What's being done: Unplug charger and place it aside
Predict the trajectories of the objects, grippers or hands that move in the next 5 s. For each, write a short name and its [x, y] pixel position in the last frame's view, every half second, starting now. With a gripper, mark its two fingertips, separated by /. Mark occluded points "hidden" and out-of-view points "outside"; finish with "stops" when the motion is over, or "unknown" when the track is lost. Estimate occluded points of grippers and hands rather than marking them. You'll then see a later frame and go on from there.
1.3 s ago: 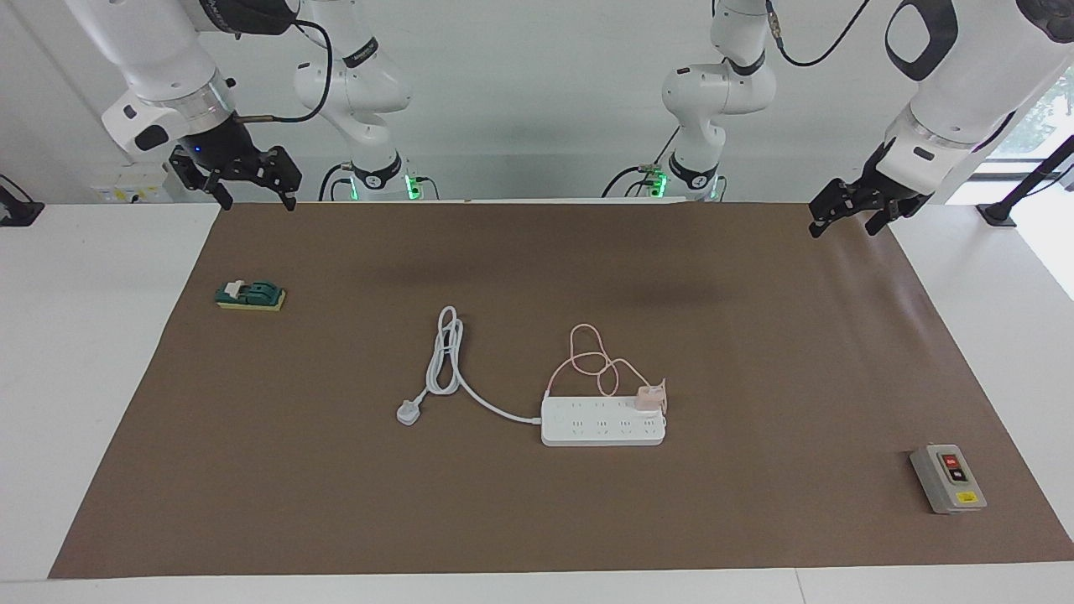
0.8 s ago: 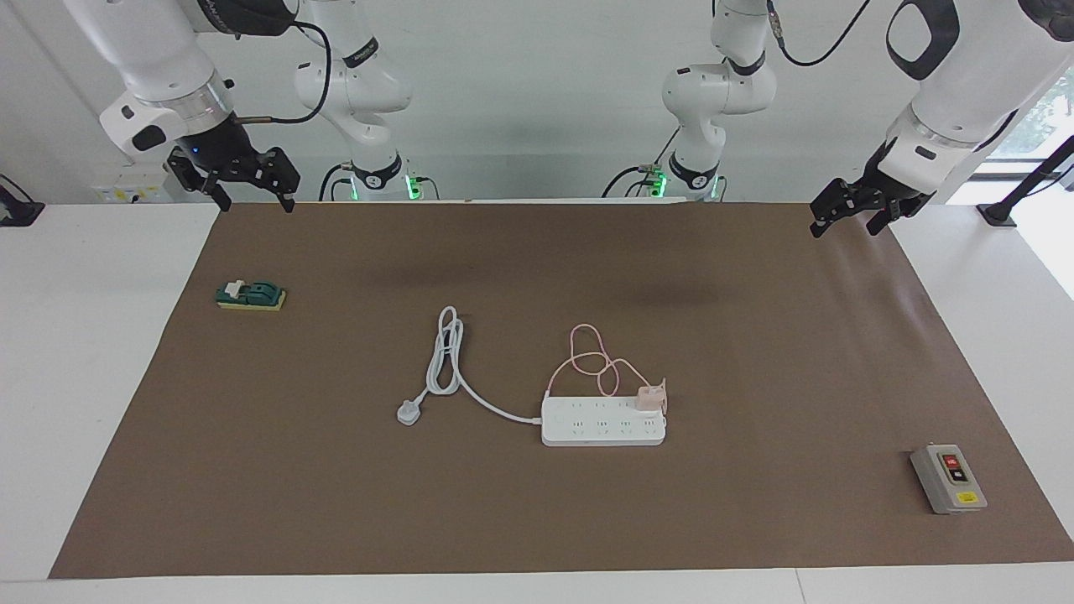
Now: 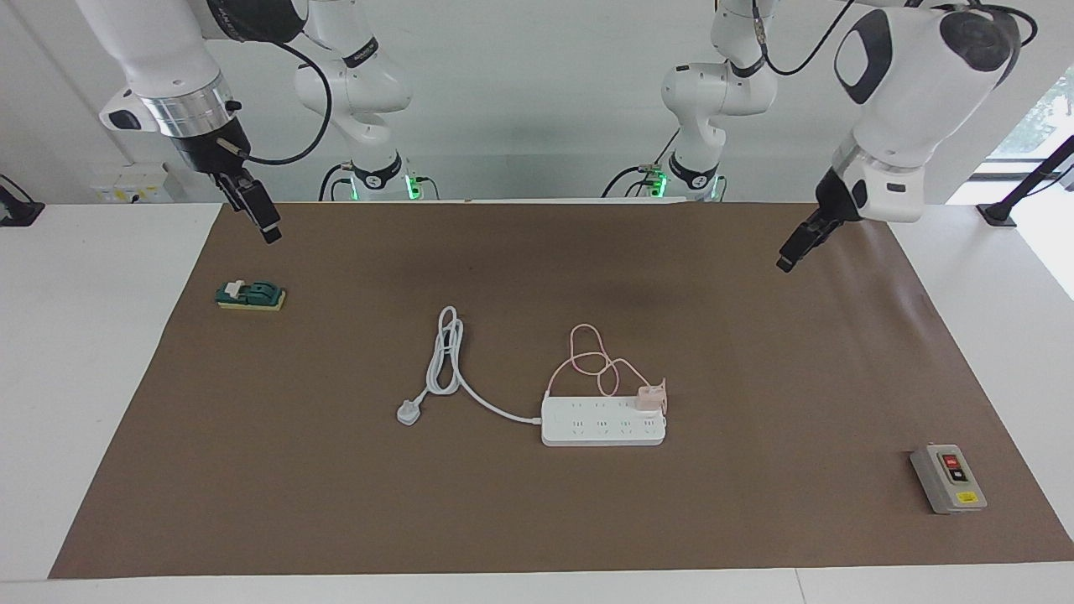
robot's left gripper: [788, 265]/[820, 239] [771, 284]/[796, 252] [771, 284]/[796, 252] [762, 301]/[780, 264] [727, 313]/[763, 284] [735, 358]/[734, 316] [681, 398]/[677, 354] [676, 425]/[666, 380] [662, 425]/[653, 384] [654, 416]/[649, 392] [651, 409]/[648, 394]
robot's right gripper: [244, 209]/[274, 238] [262, 203]/[256, 244] [281, 203]/[267, 244] [338, 246]/[329, 290] [436, 311]/[429, 359] [511, 365]/[509, 413] [557, 371]/[560, 418] [561, 383]/[562, 429] [561, 383]/[564, 430] [558, 384]/[564, 431] [559, 392]/[564, 438]

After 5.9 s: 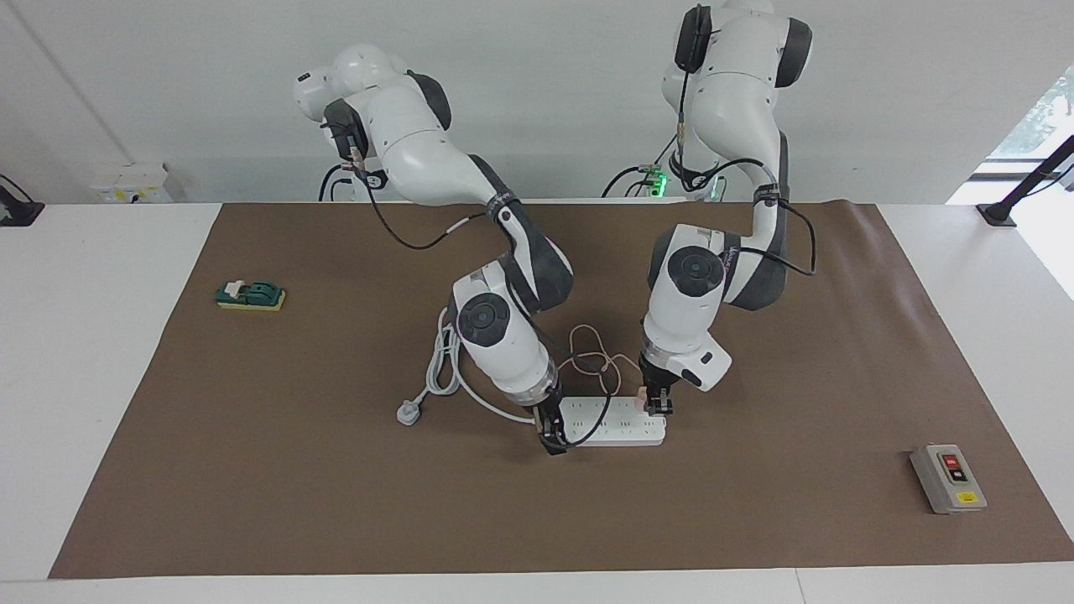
pink charger with cable: [651, 398] [651, 398] [651, 398] [651, 398] [651, 398] [651, 398] [651, 398] [651, 398] [651, 398] [651, 398] [671, 385]

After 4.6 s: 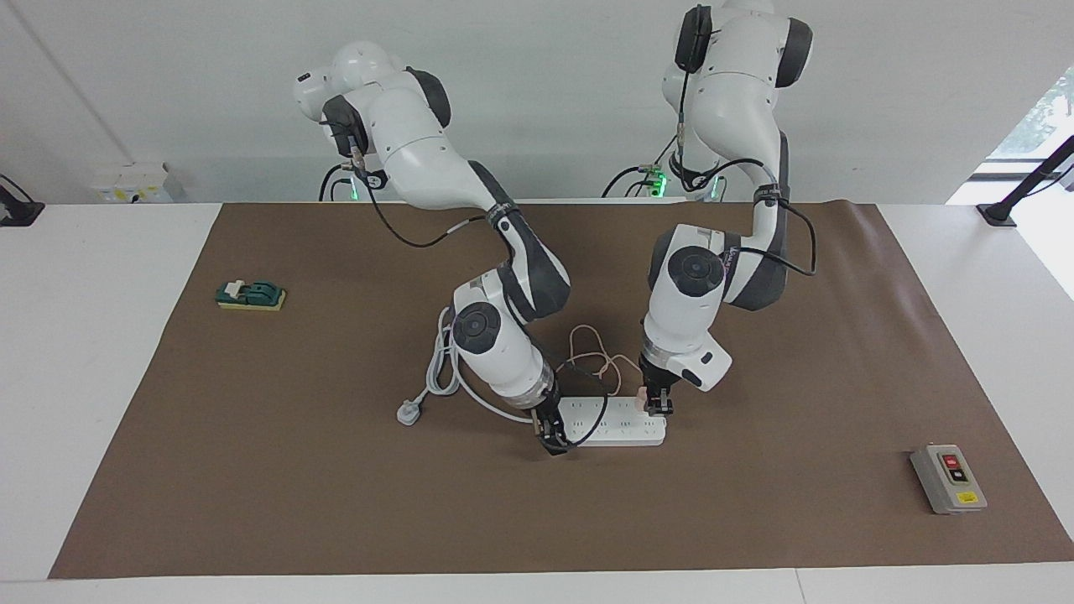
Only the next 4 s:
pink charger with cable: [651, 398] [679, 380] [719, 357] [795, 341] [828, 358] [817, 383] stops
robot's left gripper: [651, 409]/[648, 394] [666, 402]/[662, 386] [743, 355]/[741, 338] [867, 324]/[869, 310] [827, 344]/[832, 321] [837, 300]/[868, 277] [808, 222]/[858, 216] [808, 226]/[861, 224] [807, 230]/[861, 230]
robot's right gripper: [561, 403]/[567, 445] [561, 403]/[566, 445] [561, 403]/[566, 445] [559, 402]/[564, 446] [521, 386]/[525, 434] [396, 358]/[408, 404] [307, 291]/[338, 324] [248, 233]/[301, 247] [228, 221]/[285, 227]

